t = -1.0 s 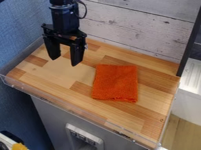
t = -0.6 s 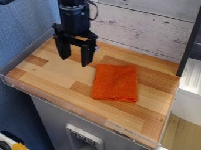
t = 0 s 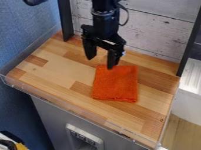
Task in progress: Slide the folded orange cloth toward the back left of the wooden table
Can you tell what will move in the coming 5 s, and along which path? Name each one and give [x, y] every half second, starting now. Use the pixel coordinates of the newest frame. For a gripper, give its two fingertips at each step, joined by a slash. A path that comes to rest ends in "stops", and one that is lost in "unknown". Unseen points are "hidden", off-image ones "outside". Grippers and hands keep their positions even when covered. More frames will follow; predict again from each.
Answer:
folded orange cloth: [115, 83] [115, 83] [115, 83] [115, 83] [115, 83] [117, 73] [109, 65] [102, 62] [98, 62] stops
black robot gripper: [91, 59]/[110, 69] [99, 62]/[117, 72] [104, 71]/[114, 76] [108, 80]/[111, 81] [109, 88]/[112, 89] [110, 78]/[113, 79] [103, 70]/[106, 71] [95, 65]/[102, 66] [90, 60]/[104, 63] [102, 60]/[126, 67] [113, 63]/[139, 71]

